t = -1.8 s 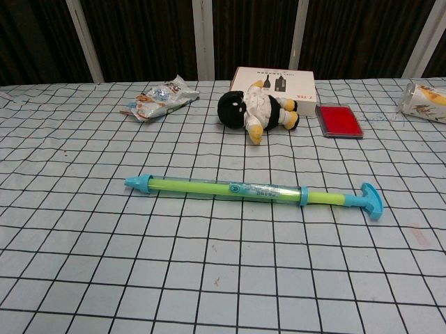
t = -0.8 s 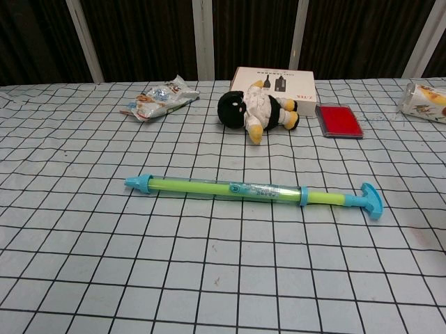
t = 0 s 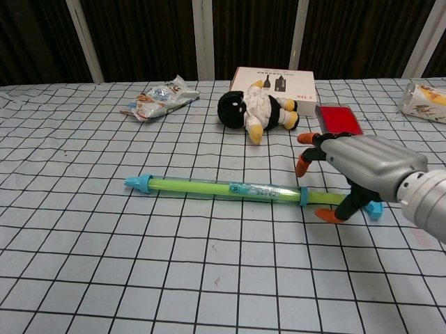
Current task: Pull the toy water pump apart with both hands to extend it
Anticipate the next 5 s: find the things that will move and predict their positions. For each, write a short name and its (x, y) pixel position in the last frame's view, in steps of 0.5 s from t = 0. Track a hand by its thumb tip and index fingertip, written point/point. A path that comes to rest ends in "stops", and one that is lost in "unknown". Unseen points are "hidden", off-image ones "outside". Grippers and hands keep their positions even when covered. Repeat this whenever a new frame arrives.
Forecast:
left robot hand: outside outside outside outside outside outside (11, 166)/(59, 102) (75, 197)/(107, 152) (122, 202)/(139, 173) (145, 205)/(155, 184) (149, 206)/(156, 189)
right robot hand: (317, 212)/(299, 175) (334, 193)/(326, 172) (348, 200)/(341, 179) (354, 210)/(347, 189) (352, 208)/(349, 193) (350, 205)/(348, 192) (351, 207)/(349, 194) (357, 203)/(354, 191) stops

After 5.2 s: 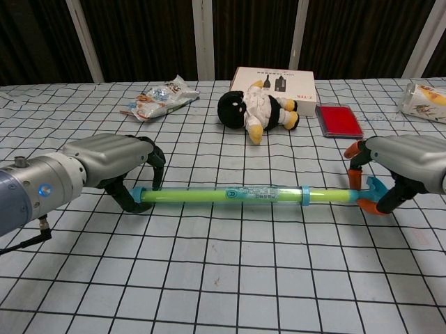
blue and green toy water pump: (252, 195) (250, 188) (240, 178) (237, 175) (241, 174) (243, 170) (245, 170) (248, 178) (252, 194) stops
left robot hand: (150, 205)/(155, 190) (143, 196)/(149, 181) (108, 181)/(114, 166) (75, 183)/(82, 168) (69, 183)/(76, 168) (65, 182)/(72, 168) (63, 183)/(70, 168) (56, 190)/(71, 161) (45, 203)/(77, 146) (6, 178)/(27, 120) outside
right robot hand: (358, 202)/(355, 189) (358, 197)/(355, 185) (373, 191)/(369, 179) (400, 184)/(396, 172) (415, 181)/(410, 169) (426, 176)/(421, 164) (433, 173)/(429, 161) outside outside outside outside

